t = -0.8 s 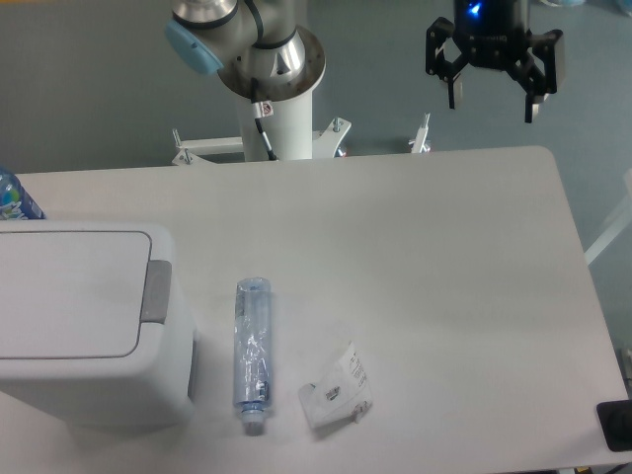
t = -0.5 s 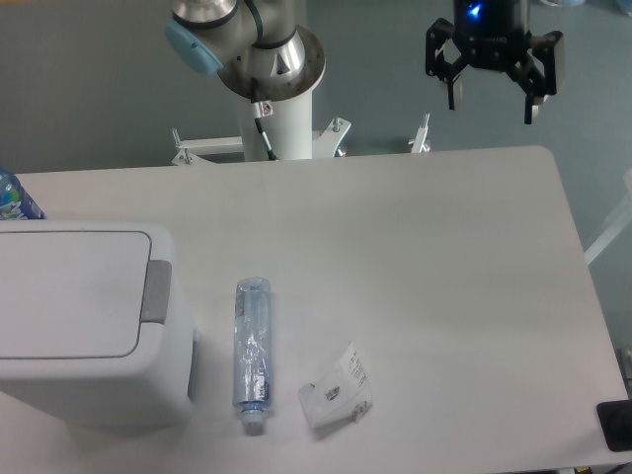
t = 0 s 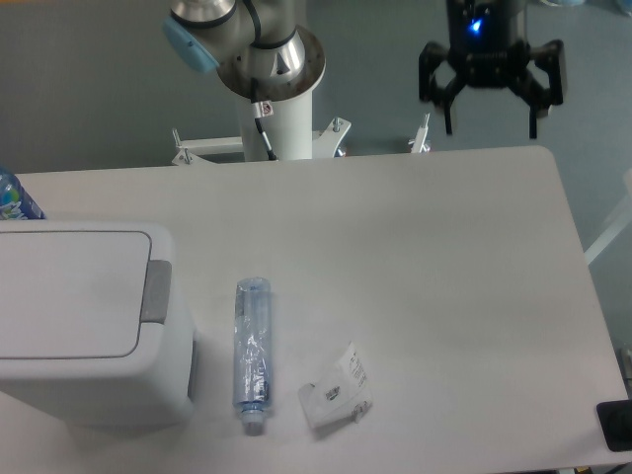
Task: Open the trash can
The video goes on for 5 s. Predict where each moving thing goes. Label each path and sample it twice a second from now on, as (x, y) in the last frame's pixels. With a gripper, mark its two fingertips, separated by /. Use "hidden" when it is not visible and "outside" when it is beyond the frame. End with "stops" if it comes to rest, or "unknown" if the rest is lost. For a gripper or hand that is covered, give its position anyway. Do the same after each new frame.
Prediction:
gripper: (536, 124)/(460, 122) (485, 187)/(406, 198) (358, 260)/(284, 268) (299, 289)/(224, 293) (268, 295)/(192, 296) (259, 295)/(183, 296) stops

